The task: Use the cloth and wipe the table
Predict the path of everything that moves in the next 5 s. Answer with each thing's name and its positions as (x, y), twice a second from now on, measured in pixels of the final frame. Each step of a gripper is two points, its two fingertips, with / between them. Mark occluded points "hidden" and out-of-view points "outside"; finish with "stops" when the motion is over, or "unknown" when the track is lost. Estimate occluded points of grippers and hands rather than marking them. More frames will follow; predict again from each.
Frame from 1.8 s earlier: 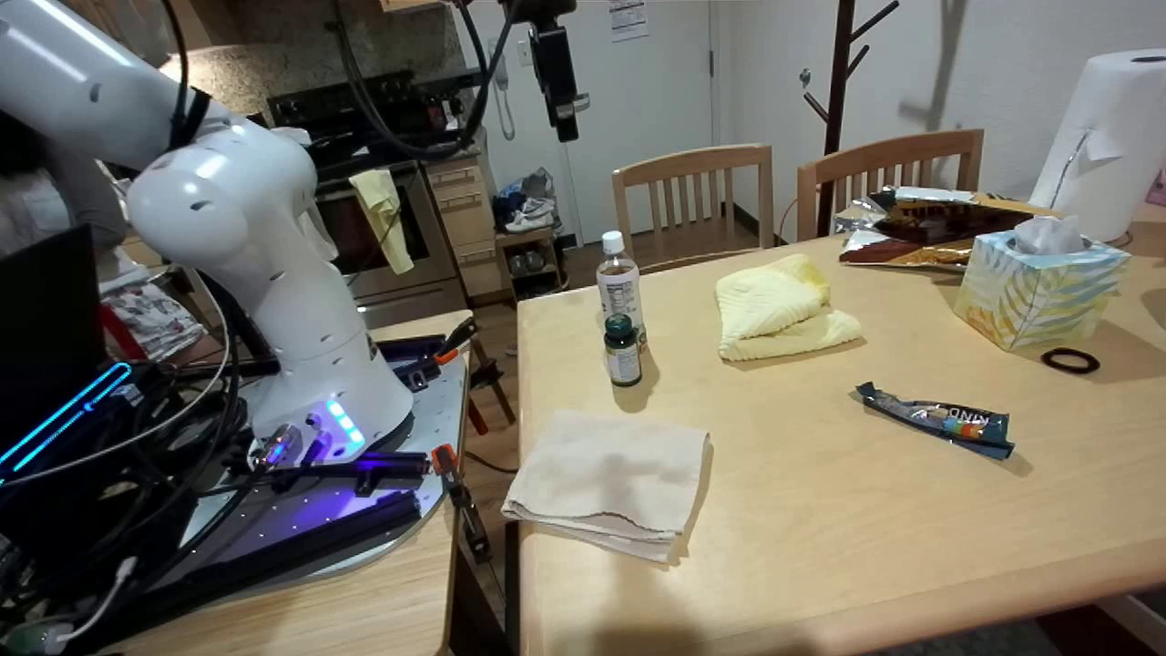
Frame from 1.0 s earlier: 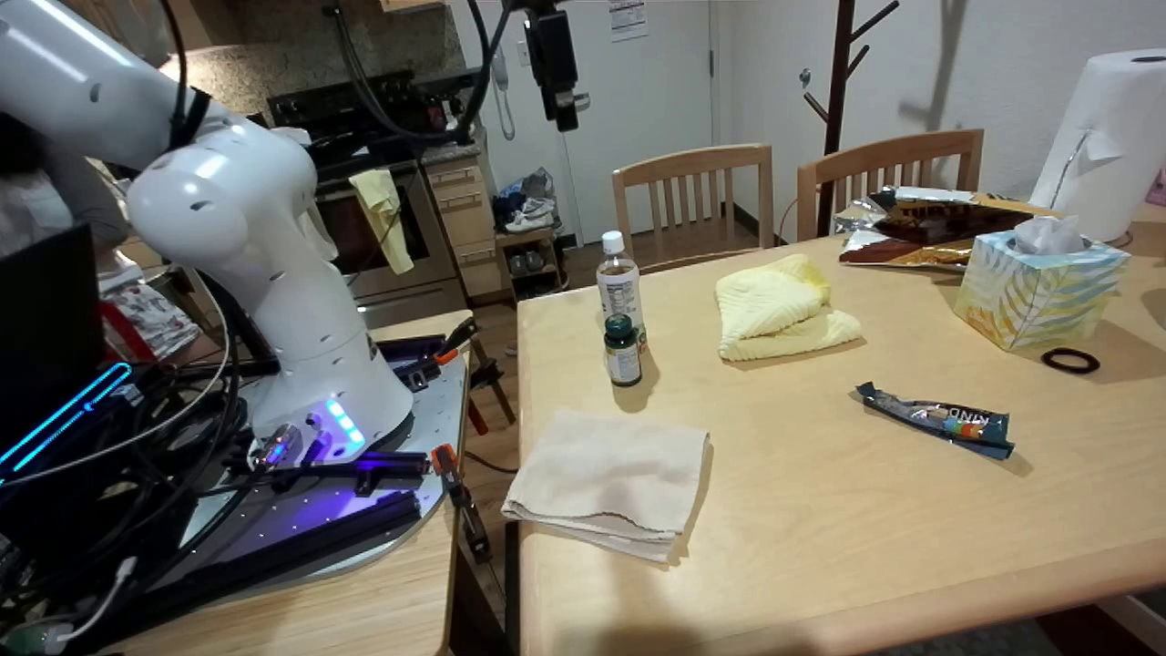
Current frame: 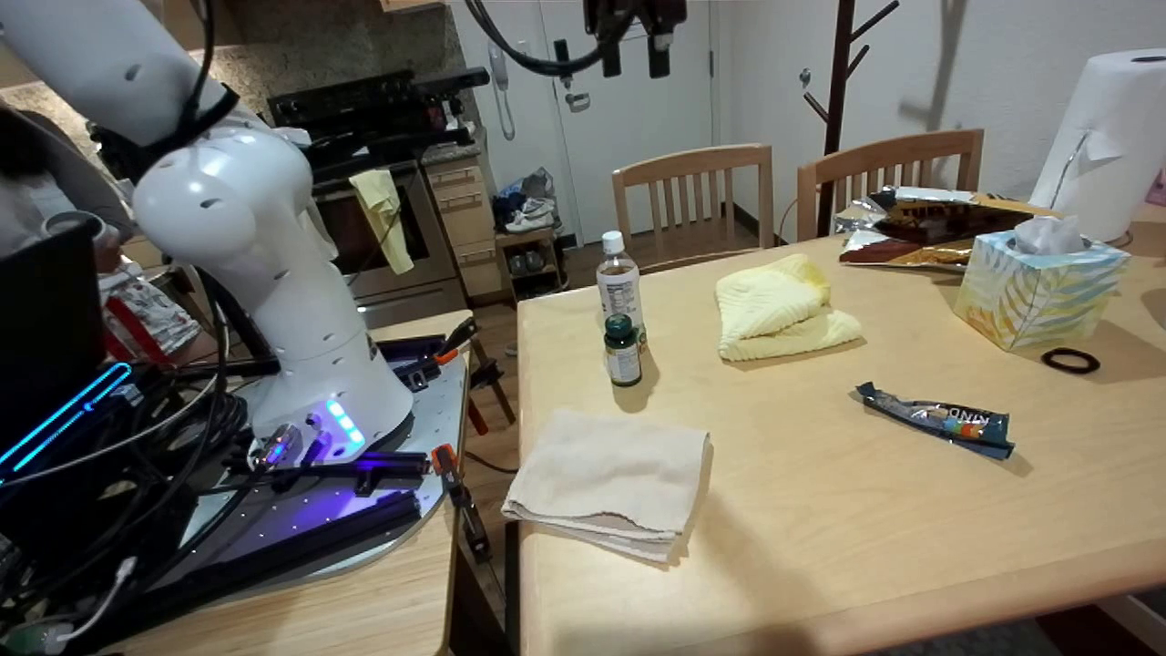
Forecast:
gripper: (656, 76)/(614, 77) (706, 109)/(659, 101) (718, 159)/(674, 146) (699, 209)/(660, 194) (705, 193)/(668, 178) (750, 221)/(713, 205) (764, 250)/(732, 233) (762, 253)/(730, 236) (771, 232)/(738, 216) (777, 257)/(746, 237) (789, 271)/(759, 249)

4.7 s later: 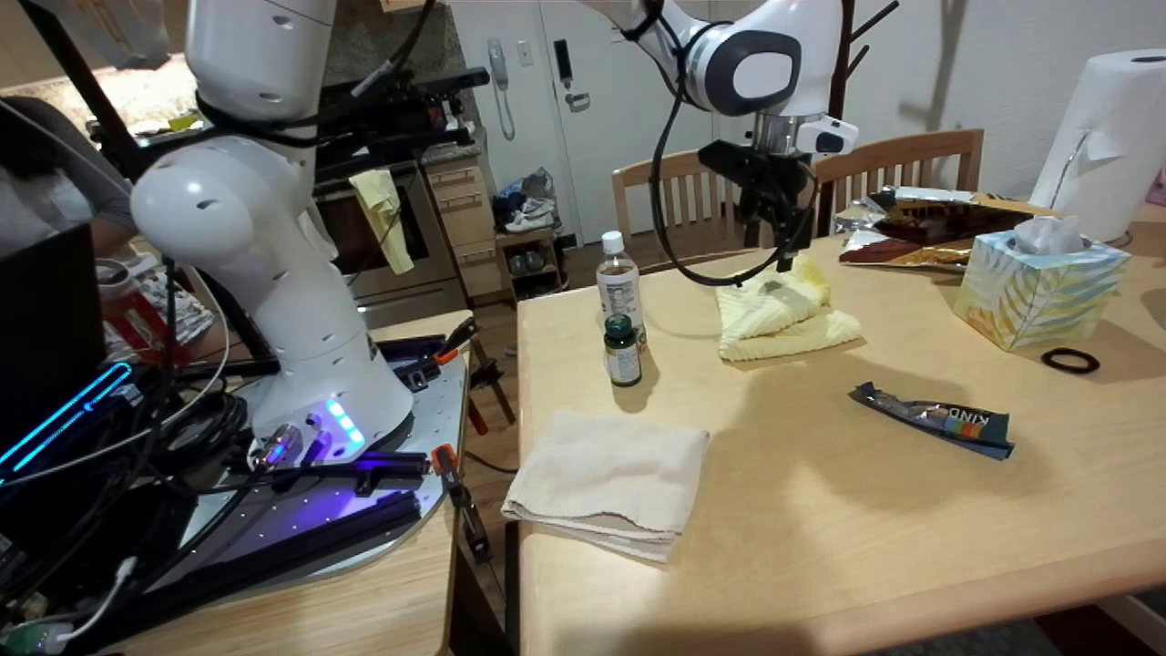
yellow cloth: (780, 310) (780, 310) (780, 310) (780, 312) (784, 315) (792, 323) (804, 342) (812, 359) (830, 379) (842, 397) (834, 395)
gripper: (781, 270)/(752, 248) (789, 277)/(759, 255) (789, 297)/(760, 273) (786, 307)/(767, 291) (784, 304)/(779, 300) (792, 314)/(791, 312) (803, 334)/(801, 332) (805, 357)/(803, 355) (835, 369)/(835, 366) (842, 388)/(842, 385) (829, 397)/(829, 393)

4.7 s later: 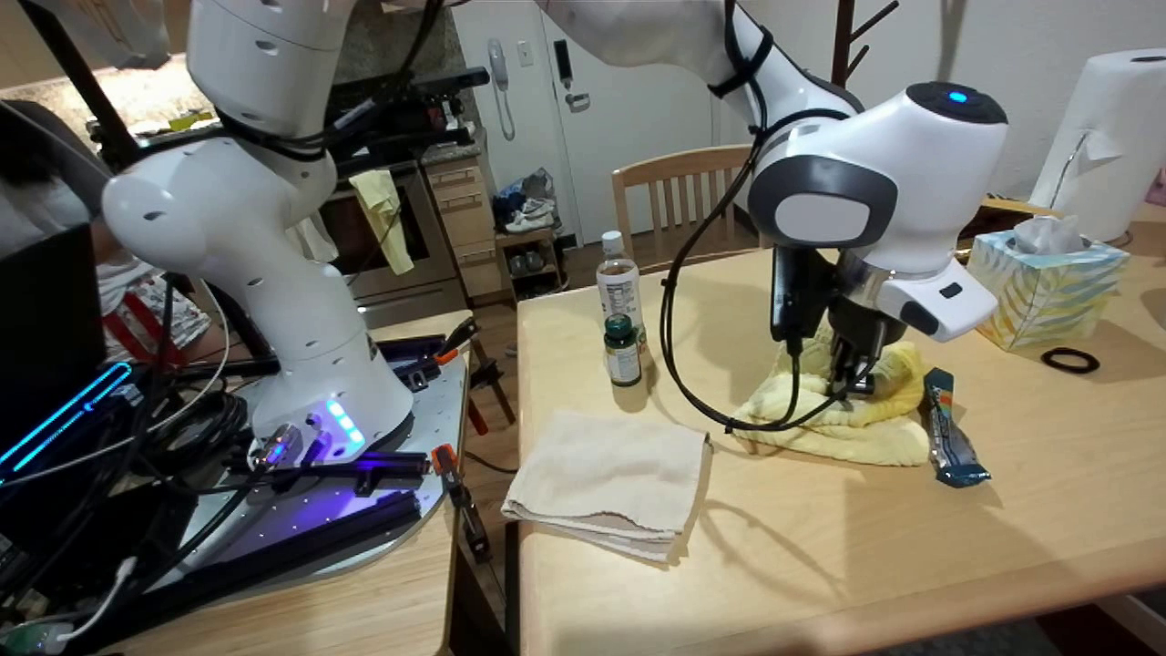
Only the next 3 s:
yellow cloth: (840, 403) (828, 389) (799, 356) (776, 331) (773, 324) (797, 323) (820, 323)
gripper: (834, 398)/(834, 395) (818, 384)/(818, 381) (787, 347)/(786, 345) (766, 326)/(765, 324) (761, 316)/(760, 314) (784, 309)/(782, 307) (823, 300)/(822, 298)

